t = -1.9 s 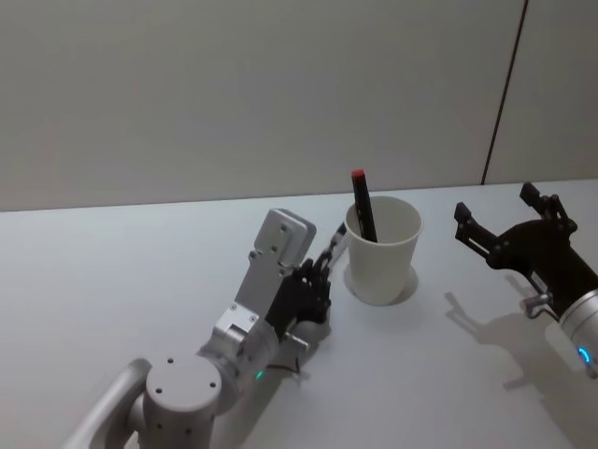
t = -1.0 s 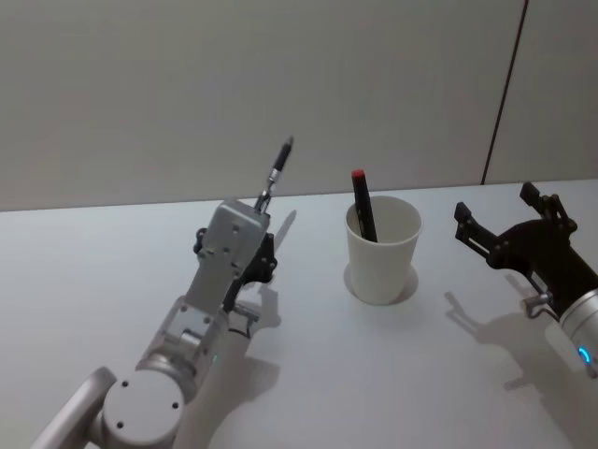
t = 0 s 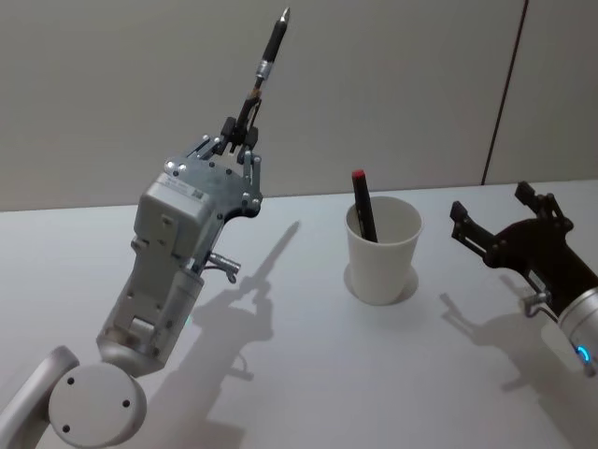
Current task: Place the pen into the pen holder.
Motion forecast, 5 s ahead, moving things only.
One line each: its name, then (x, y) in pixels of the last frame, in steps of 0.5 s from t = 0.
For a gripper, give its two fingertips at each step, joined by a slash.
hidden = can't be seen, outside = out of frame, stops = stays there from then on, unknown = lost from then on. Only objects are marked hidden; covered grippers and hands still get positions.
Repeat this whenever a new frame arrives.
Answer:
black and silver ballpoint pen: (260, 81) (298, 101) (321, 111) (319, 107) (318, 104) stops
robot's left gripper: (233, 125)/(247, 132) (273, 138)/(285, 146) (296, 150)/(308, 157) (291, 143)/(303, 151) (283, 146)/(296, 155) (280, 148)/(293, 156) stops
robot's right gripper: (455, 206)/(518, 186) (432, 194)/(490, 172) (404, 170)/(454, 146) (394, 159)/(440, 134) (377, 139)/(425, 117) (357, 101)/(400, 85) (351, 80)/(391, 70) (352, 80)/(390, 77) (358, 75)/(386, 90) (353, 64)/(365, 99) (338, 53)/(340, 97)

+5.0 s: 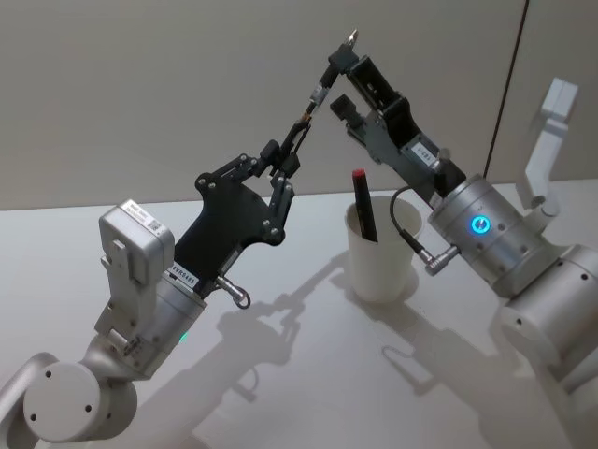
black and silver ballpoint pen: (314, 102) (314, 102) (314, 102) (314, 102) (314, 102) (315, 102) (316, 101) (318, 99) (325, 93) (340, 84) (390, 58)
robot's left gripper: (278, 149)/(291, 157) (278, 149)/(291, 157) (278, 149)/(291, 157) (278, 149)/(291, 157) (278, 149)/(291, 157) (278, 149)/(291, 157) (278, 149)/(291, 157) (277, 147)/(294, 158) (263, 135)/(311, 167) (254, 130)/(319, 173) (254, 130)/(319, 173)
robot's right gripper: (338, 53)/(340, 97) (332, 57)/(332, 103) (312, 63)/(317, 106) (299, 65)/(309, 104) (294, 67)/(304, 98) (297, 77)/(302, 89) (300, 81)/(302, 88) (299, 81)/(301, 87) (300, 81)/(302, 87) (328, 47)/(331, 53) outside/(393, 1)

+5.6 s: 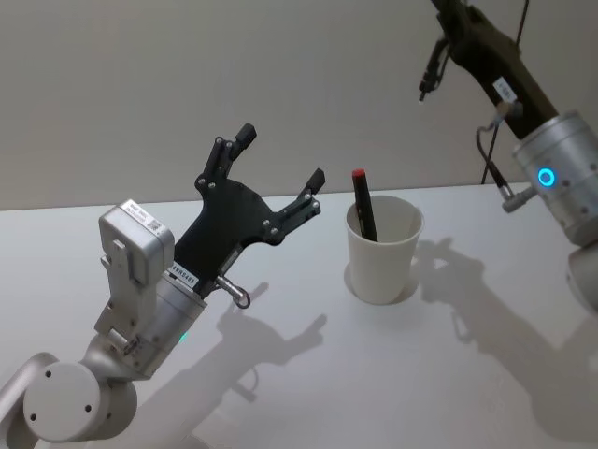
black and silver ballpoint pen: (449, 26) (452, 66) (411, 117) (384, 141) (388, 148) (382, 185) (361, 241) stops
black marker with red end: (367, 227) (367, 227) (367, 227) (367, 227) (367, 227) (374, 229) (385, 233) stops
robot's left gripper: (254, 130)/(319, 173) (254, 130)/(319, 173) (254, 130)/(319, 173) (254, 130)/(319, 173) (254, 130)/(319, 173) (254, 130)/(319, 173) (254, 130)/(319, 173) (254, 130)/(319, 173) (254, 131)/(319, 174) (257, 136)/(320, 174) (254, 147)/(315, 180)
robot's right gripper: outside (440, 40)/(450, 39) (388, 112)/(399, 108) (363, 125)/(373, 121) (376, 123)/(386, 118) (373, 125)/(400, 114) (361, 131)/(415, 109) (403, 108)/(466, 85) (460, 112)/(525, 92) (456, 162)/(520, 142) (460, 207)/(523, 187)

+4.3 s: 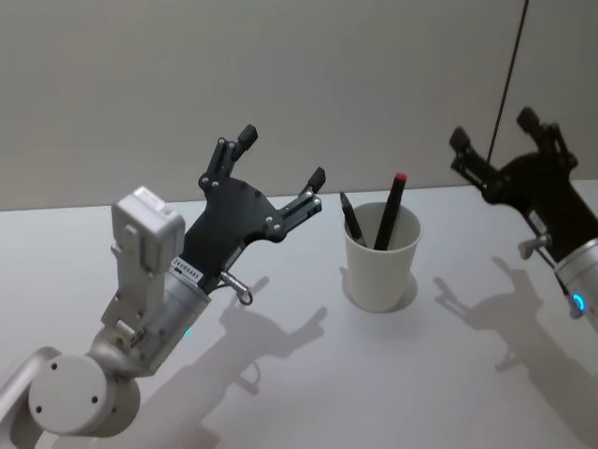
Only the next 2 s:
robot's left gripper: (256, 133)/(320, 173) (256, 142)/(318, 177) (250, 154)/(310, 185) stops
robot's right gripper: (457, 135)/(521, 116) (459, 197)/(522, 177) (460, 207)/(523, 187) stops

